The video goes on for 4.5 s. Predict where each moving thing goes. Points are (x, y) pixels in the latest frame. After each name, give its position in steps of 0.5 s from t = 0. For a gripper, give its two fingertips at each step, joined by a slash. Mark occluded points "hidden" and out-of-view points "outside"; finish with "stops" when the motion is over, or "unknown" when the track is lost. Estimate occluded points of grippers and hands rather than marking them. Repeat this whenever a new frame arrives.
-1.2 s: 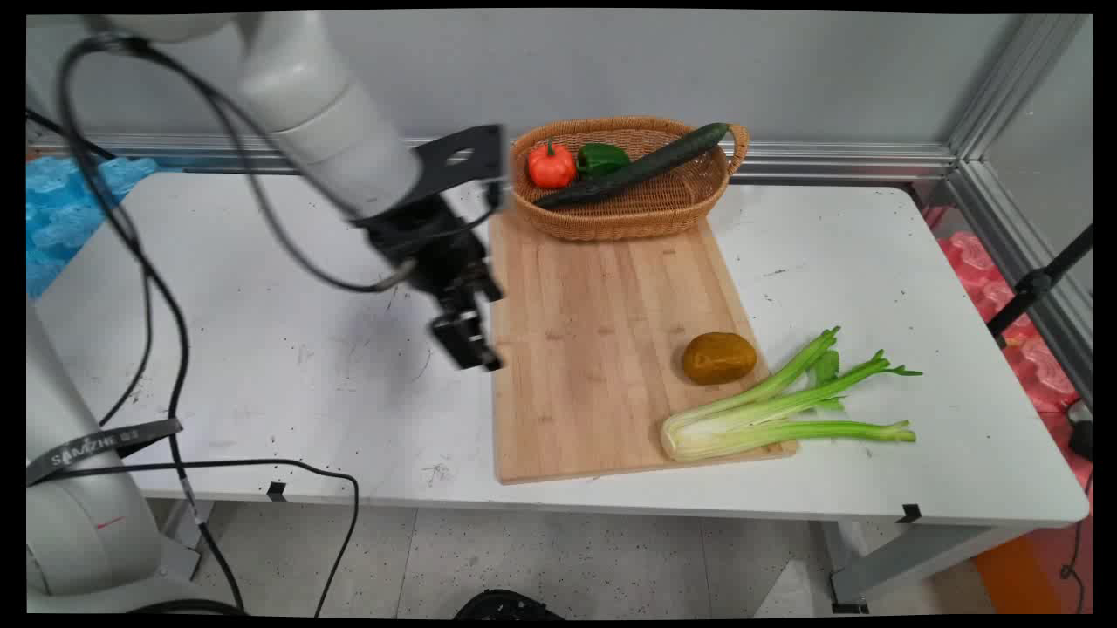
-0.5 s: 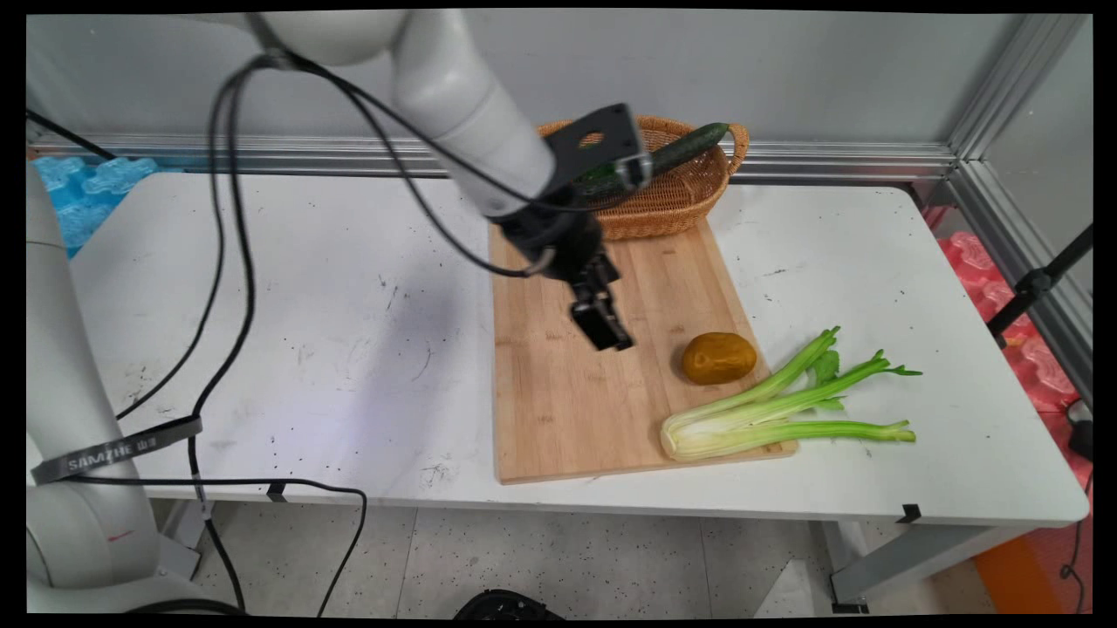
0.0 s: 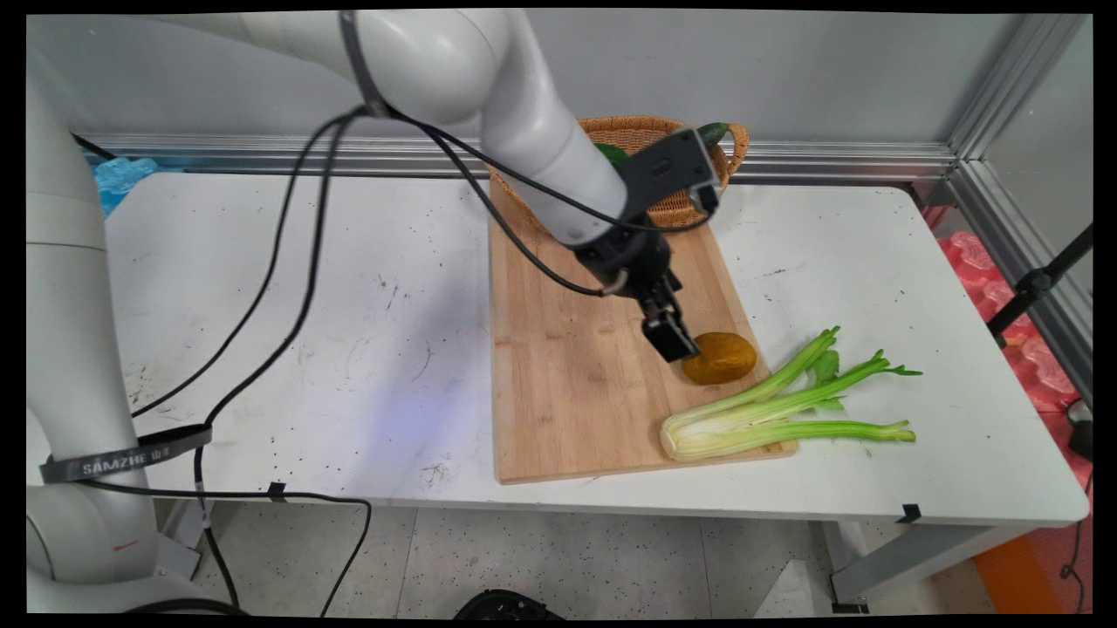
brown potato: (717, 358) (717, 358) (717, 358) (719, 358) (725, 349) (725, 293) (709, 228) (689, 176) (670, 167) (660, 171)
robot gripper: (691, 356)/(675, 286) (714, 367)/(698, 300) (722, 378)/(706, 315) (723, 379)/(711, 335) (727, 368)/(717, 330) (725, 310)/(716, 275) (710, 242)/(700, 211) (690, 190)/(681, 161) (670, 179)/(663, 151) (660, 185)/(654, 155)

